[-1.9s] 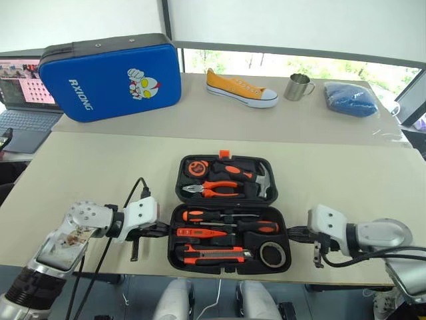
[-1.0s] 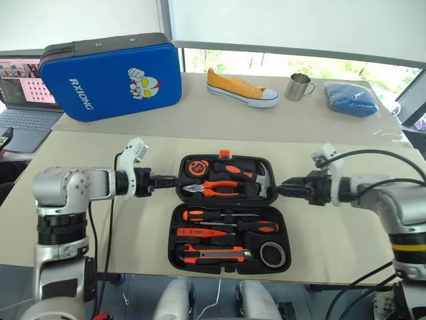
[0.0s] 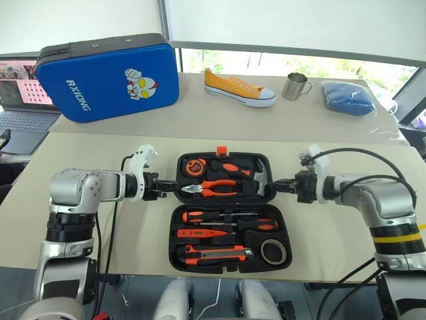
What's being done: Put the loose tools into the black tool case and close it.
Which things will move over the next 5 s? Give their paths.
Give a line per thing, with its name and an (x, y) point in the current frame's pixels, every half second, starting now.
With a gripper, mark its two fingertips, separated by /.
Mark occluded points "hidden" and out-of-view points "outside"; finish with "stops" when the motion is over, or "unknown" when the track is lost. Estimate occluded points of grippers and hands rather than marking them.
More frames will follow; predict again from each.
black tool case: (228, 213) (232, 173) (237, 182) (236, 190) (231, 193) (232, 192) (233, 190) (234, 184) (236, 178) (235, 182) (231, 194)
left gripper: (180, 185)/(180, 187) (183, 154)/(183, 157) (187, 163)/(188, 166) (178, 168)/(184, 174) (151, 165)/(171, 180) (178, 168)/(184, 174) (191, 167)/(191, 169) (190, 163)/(190, 166) (189, 159)/(190, 163) (185, 160)/(187, 164) (174, 165)/(180, 180)
right gripper: (268, 185)/(268, 187) (277, 151)/(277, 154) (282, 165)/(280, 169) (294, 180)/(285, 188) (311, 187)/(292, 202) (281, 176)/(276, 182) (270, 169)/(270, 173) (274, 165)/(274, 168) (279, 160)/(278, 164) (284, 167)/(281, 171) (287, 185)/(280, 195)

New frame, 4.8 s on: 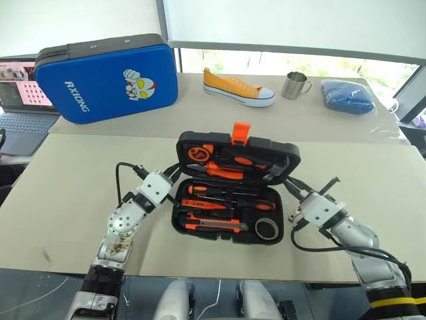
black tool case: (234, 187) (226, 205) (222, 212) (220, 212) (222, 208) (227, 206) (232, 204) (231, 204) (226, 201) (224, 195) (224, 194)
left gripper: (182, 163)/(184, 167) (163, 169)/(174, 199) (162, 172)/(172, 203) (172, 174)/(175, 187) (180, 180)/(179, 183) (199, 191)/(198, 194) (219, 202)/(217, 205) (222, 200)/(220, 202) (224, 197)/(222, 200) (229, 198)/(227, 201) (231, 199)/(229, 202)
right gripper: (286, 175)/(281, 179) (289, 199)/(279, 219) (282, 220)/(272, 241) (267, 240)/(263, 249) (261, 241)/(261, 243) (267, 234)/(267, 236) (273, 226)/(273, 229) (254, 232)/(254, 234) (243, 229)/(243, 231) (249, 221)/(248, 224) (252, 218)/(243, 225)

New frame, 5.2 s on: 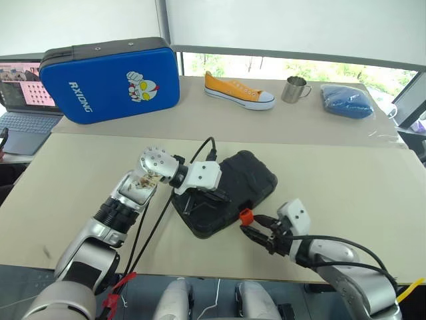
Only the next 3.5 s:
right gripper: (252, 217)/(240, 227) (252, 216)/(240, 224) (252, 212)/(240, 220) (249, 213)/(239, 221) (245, 217)/(241, 221) (241, 217)/(239, 220) (238, 209)/(237, 212) (236, 201)/(235, 204)

